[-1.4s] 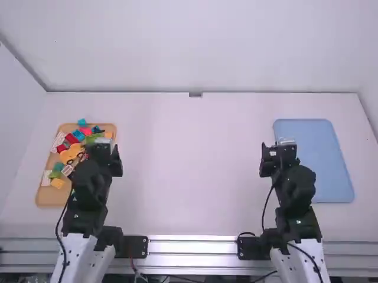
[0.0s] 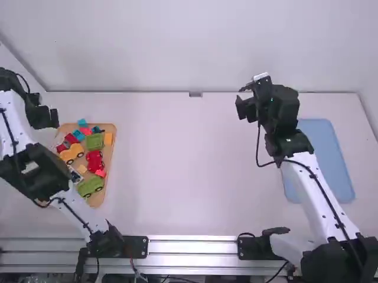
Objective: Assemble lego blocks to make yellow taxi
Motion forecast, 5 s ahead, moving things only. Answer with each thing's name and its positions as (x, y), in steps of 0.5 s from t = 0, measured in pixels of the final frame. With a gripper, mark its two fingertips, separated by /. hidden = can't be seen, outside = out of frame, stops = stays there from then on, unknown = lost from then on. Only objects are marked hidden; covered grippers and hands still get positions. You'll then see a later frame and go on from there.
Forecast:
robot's left gripper: (26, 131)/(56, 127) (55, 147)/(75, 152) (60, 150)/(74, 158) (62, 152)/(77, 158) (64, 154)/(81, 159) (60, 152)/(78, 158) (66, 159)/(79, 163) (64, 156)/(82, 161) (63, 153)/(83, 156) (67, 154)/(86, 156) (71, 153)/(83, 154)
robot's right gripper: (239, 96)/(267, 85) (238, 97)/(266, 86) (230, 96)/(258, 85) (231, 96)/(259, 84) stops

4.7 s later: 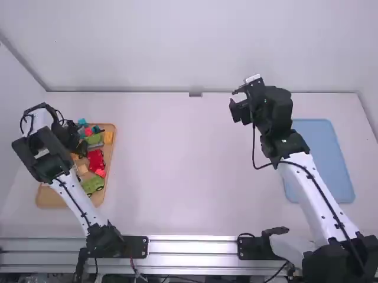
yellow wheeled car base: (73, 152) (72, 151) (71, 149) (71, 147) (87, 133) (122, 120) (182, 145) (200, 167) (198, 168) stops
small teal block: (82, 123) (82, 123) (82, 123) (83, 123) hidden hidden (94, 110) stops
blue rectangular brick: (80, 133) (80, 133) (80, 134) (80, 134) (84, 134) (88, 134) stops
coral pink brick: (86, 131) (86, 131) (86, 131) (86, 131) (91, 130) (97, 128) stops
robot's left gripper: (68, 154)/(87, 156) (67, 153)/(80, 154) (62, 156)/(78, 156) (63, 156)/(76, 157) (70, 143)/(83, 144) (110, 121)/(121, 129) (178, 140)/(180, 153) (193, 158)/(194, 172) (192, 160)/(194, 173) (188, 158)/(191, 171) (188, 157)/(192, 173)
robot's right gripper: (232, 99)/(260, 87) (232, 99)/(260, 87) (232, 99)/(260, 87) (232, 99)/(260, 87) (232, 98)/(260, 86) (232, 100)/(260, 88) (232, 104)/(259, 92) (230, 106)/(256, 94) stops

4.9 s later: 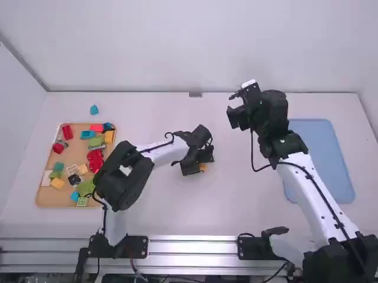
robot's left gripper: (189, 159)/(192, 172) (188, 154)/(193, 176) (182, 140)/(189, 161) (112, 88)/(137, 95) (53, 134)/(75, 115) (36, 158)/(53, 134) (30, 178)/(51, 156) (32, 187)/(50, 165) (43, 186)/(60, 167) (50, 195)/(64, 176) (51, 189)/(62, 176)
robot's right gripper: (229, 107)/(256, 94) (229, 107)/(256, 95) (229, 107)/(256, 95) (229, 107)/(256, 94) (229, 105)/(256, 92) (229, 104)/(256, 91) (229, 101)/(256, 88) (227, 100)/(253, 87) stops

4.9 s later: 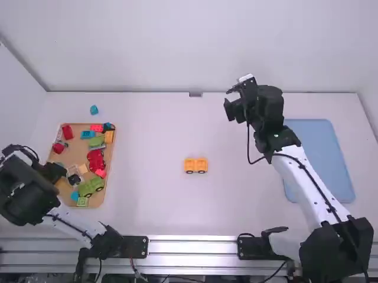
yellow block: (57, 183) (57, 183) (57, 183) (57, 183) hidden (162, 113) (178, 113) (184, 118) (184, 116) (184, 116) (196, 124)
robot's left gripper: (52, 192)/(64, 177) (54, 190)/(63, 179) (56, 191)/(65, 181) (58, 188)/(63, 182) (44, 165)/(49, 159) (131, 116)/(136, 118) (180, 112)/(182, 118) (187, 118)/(188, 124) (187, 117)/(188, 123) (187, 118)/(188, 124) (186, 110)/(189, 130)
robot's right gripper: (226, 99)/(252, 87) (226, 97)/(253, 85) (226, 97)/(252, 85) (226, 97)/(252, 85) (216, 102)/(239, 86) (198, 108)/(211, 89) (193, 123)/(190, 102) (182, 125)/(179, 109) (183, 121)/(182, 109) (181, 119)/(181, 112) (180, 111)/(181, 104)

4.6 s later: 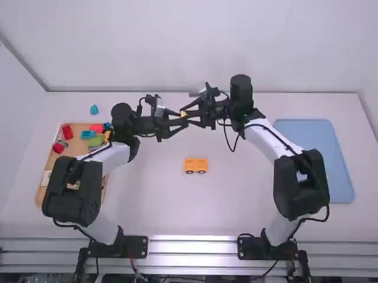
yellow block: (184, 116) (199, 126) (215, 136) (222, 152) (224, 160) (222, 164) stops
robot's left gripper: (187, 117)/(188, 123) (186, 112)/(189, 130) (170, 115)/(185, 125) (146, 104)/(168, 111) (140, 103)/(164, 109) (140, 104)/(164, 111) (140, 104)/(164, 111) (140, 104)/(164, 111) (139, 111)/(163, 117) (142, 118)/(164, 125) (173, 133)/(181, 154)
robot's right gripper: (181, 118)/(181, 112) (183, 105)/(185, 100) (210, 119)/(217, 117) (217, 151)/(224, 151) (230, 158)/(235, 162) (225, 160)/(227, 166) (223, 157)/(226, 173) (229, 144)/(234, 162) (241, 120)/(261, 133) (222, 135)/(234, 123) (221, 154)/(222, 133)

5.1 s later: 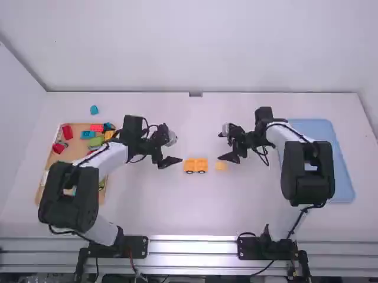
yellow block: (221, 166) (221, 166) (221, 166) (221, 164) (219, 161) (208, 161) (203, 163) stops
robot's left gripper: (178, 138)/(182, 160) (181, 142)/(183, 165) (182, 143)/(183, 166) (182, 144)/(183, 166) (193, 152)/(193, 174) (196, 155)/(196, 176) (196, 160)/(197, 172) stops
robot's right gripper: (218, 158)/(219, 136) (220, 174)/(223, 154) (220, 173)/(223, 159) (218, 167)/(218, 162) (217, 166)/(218, 161) (206, 163)/(206, 157) (201, 165)/(201, 159) (199, 166)/(199, 161) (199, 167)/(199, 161) (199, 169)/(199, 158) (201, 166)/(200, 153)

